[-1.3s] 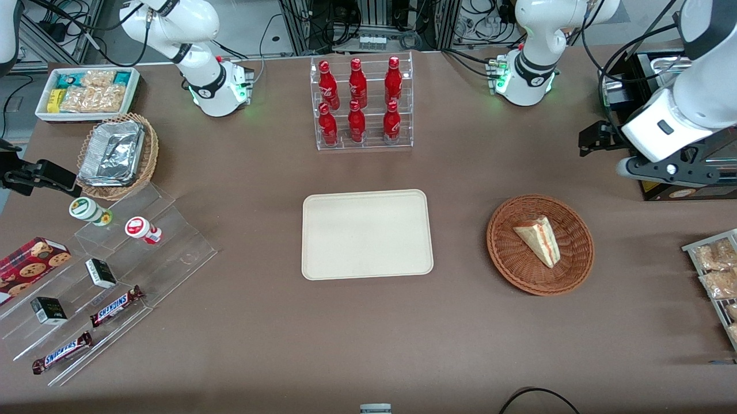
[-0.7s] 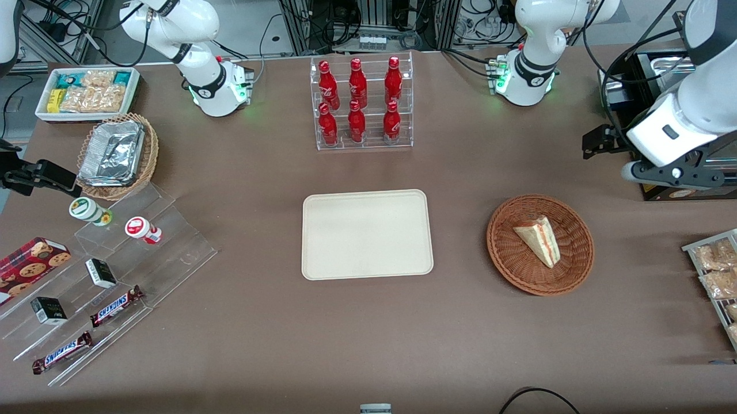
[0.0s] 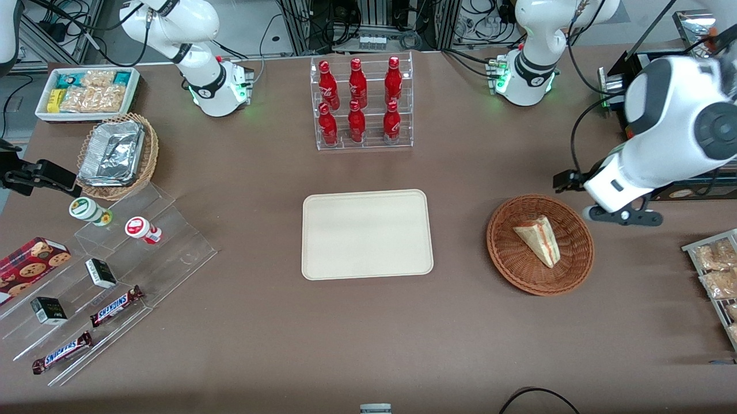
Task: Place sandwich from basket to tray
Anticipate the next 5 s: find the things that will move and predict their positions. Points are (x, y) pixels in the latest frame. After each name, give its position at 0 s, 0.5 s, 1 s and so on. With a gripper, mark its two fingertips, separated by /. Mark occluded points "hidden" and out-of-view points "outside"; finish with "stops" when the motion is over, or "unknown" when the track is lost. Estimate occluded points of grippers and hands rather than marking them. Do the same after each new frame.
triangular sandwich: (539, 240) (539, 240) (539, 240) (539, 240) (539, 240) (545, 236) (520, 236) (454, 235) (393, 233) (369, 232) (367, 233)
gripper: (560, 189)/(601, 192) (547, 207)/(583, 209) (545, 228)/(571, 213) (538, 236)/(560, 216) (531, 241)/(550, 222) (540, 228)/(548, 221) (530, 222)/(536, 220) (455, 222)/(461, 220) (387, 219)/(393, 218) (365, 220)/(371, 219) (363, 224)/(371, 222)

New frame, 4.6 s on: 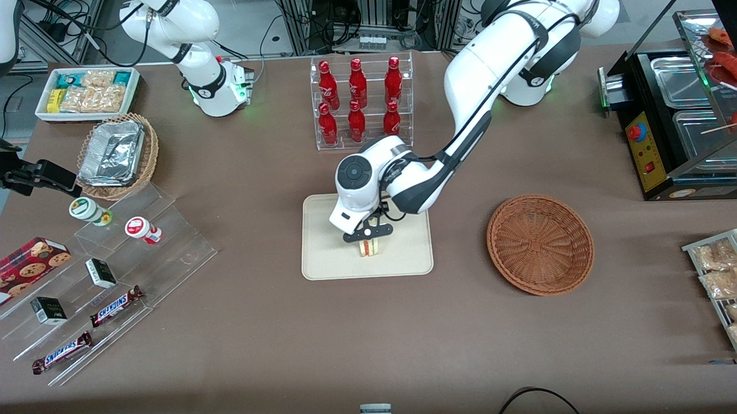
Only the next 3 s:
gripper: (364, 221)/(370, 219) (361, 224)/(372, 222) (349, 227)/(380, 220) (360, 229)/(394, 219) (423, 237)/(460, 230) (486, 222)/(527, 220) (561, 185)/(605, 193)

